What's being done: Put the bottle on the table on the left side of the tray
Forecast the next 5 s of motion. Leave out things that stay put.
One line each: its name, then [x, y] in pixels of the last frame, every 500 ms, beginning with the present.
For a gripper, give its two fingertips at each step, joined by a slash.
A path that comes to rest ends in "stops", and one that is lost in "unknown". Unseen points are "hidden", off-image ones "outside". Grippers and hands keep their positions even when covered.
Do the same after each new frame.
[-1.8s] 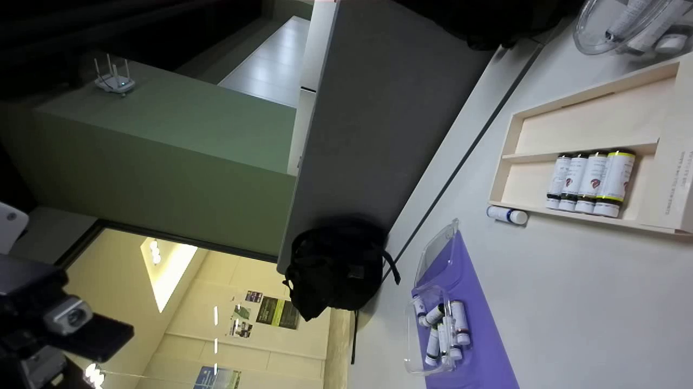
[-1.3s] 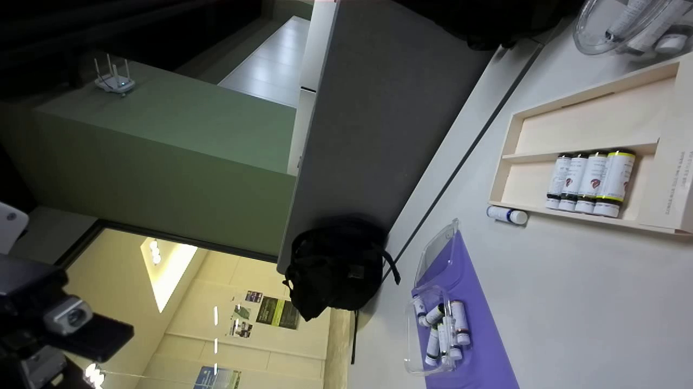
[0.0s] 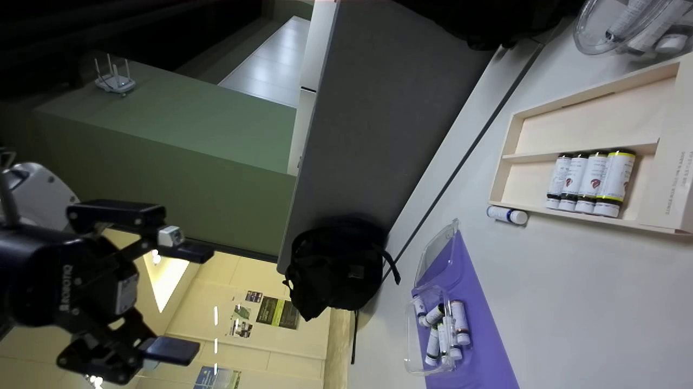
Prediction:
gripper: [209, 255]/[195, 347] [317, 170]/[304, 247] [350, 118]/[335, 186] [348, 117]/[333, 185] [348, 117]/[333, 185] [361, 140]/[346, 198] [403, 192]/[386, 237] [459, 215]/[437, 257] [473, 216]/[448, 257] stops

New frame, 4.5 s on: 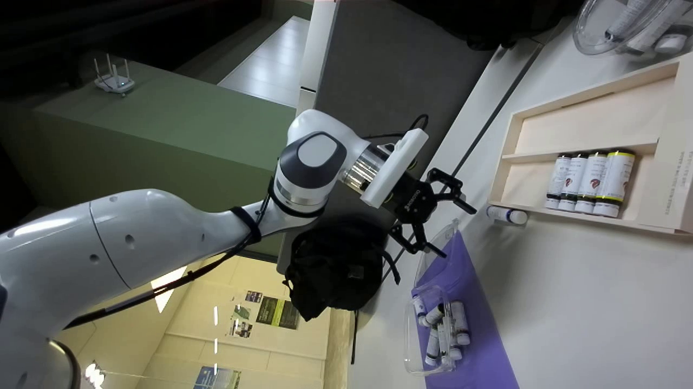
gripper: [473, 214]/[447, 254] [473, 216]/[447, 256] [489, 205]/[466, 247] [507, 201]/[485, 245] [500, 199]/[479, 243] [496, 218]/[469, 258] [500, 213]/[474, 254] [513, 208]/[486, 249] [517, 205]/[494, 242] [512, 209]/[504, 224] [510, 210]/[505, 221]

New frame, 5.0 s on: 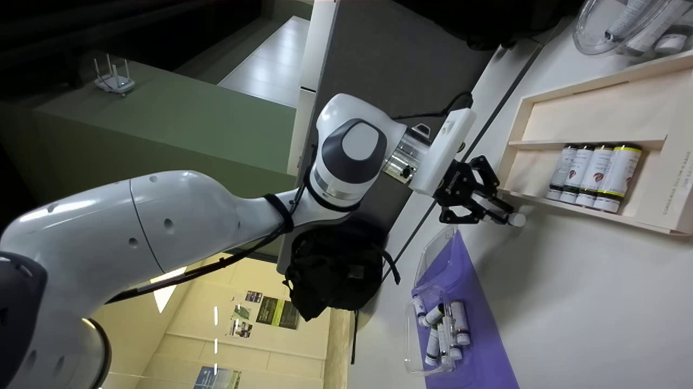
small white bottle with dark blue band: [505, 216] [503, 217] [470, 205] [424, 186] [426, 187] [423, 177] [431, 164] [450, 154] [481, 149] [486, 160] [469, 183]
gripper: [510, 210]/[505, 221] [510, 210]/[504, 221] [476, 212]/[471, 221] [431, 181]/[423, 190] [433, 187]/[425, 195] [429, 182]/[420, 190] [452, 158]/[440, 164] [456, 158]/[444, 164] [508, 119]/[495, 130] [497, 180]/[482, 187] [488, 189]/[473, 195]

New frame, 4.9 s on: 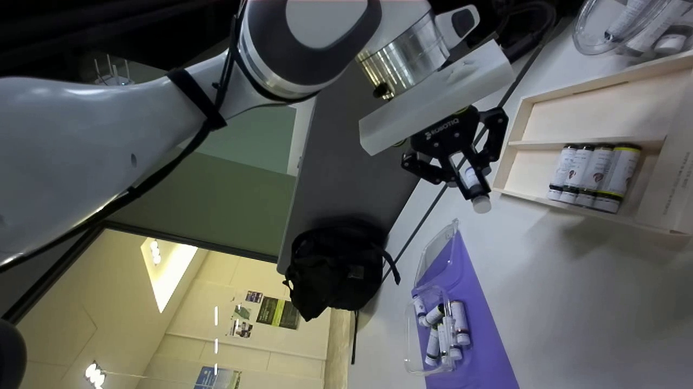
small white bottle with dark blue band: [470, 183] [467, 186] [463, 189] [460, 191] [460, 192] [462, 188] [477, 162] [507, 127] [507, 123] [507, 122] [508, 128]
gripper: [489, 189]/[473, 195] [484, 200]/[469, 205] [476, 199]/[461, 203] [476, 199]/[461, 203] [476, 199]/[461, 203] [476, 199]/[461, 203] [498, 165]/[482, 167] [529, 132]/[512, 134] stops

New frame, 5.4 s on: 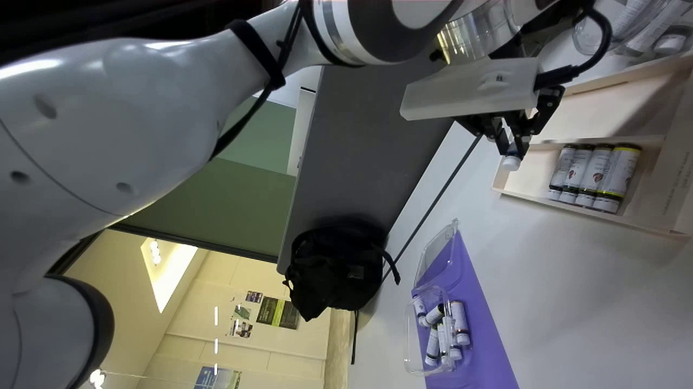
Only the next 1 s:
small white bottle with dark blue band: [508, 145] [515, 151] [521, 157]
gripper: [527, 151]/[511, 151] [529, 172]/[514, 171] [536, 169]/[521, 168]

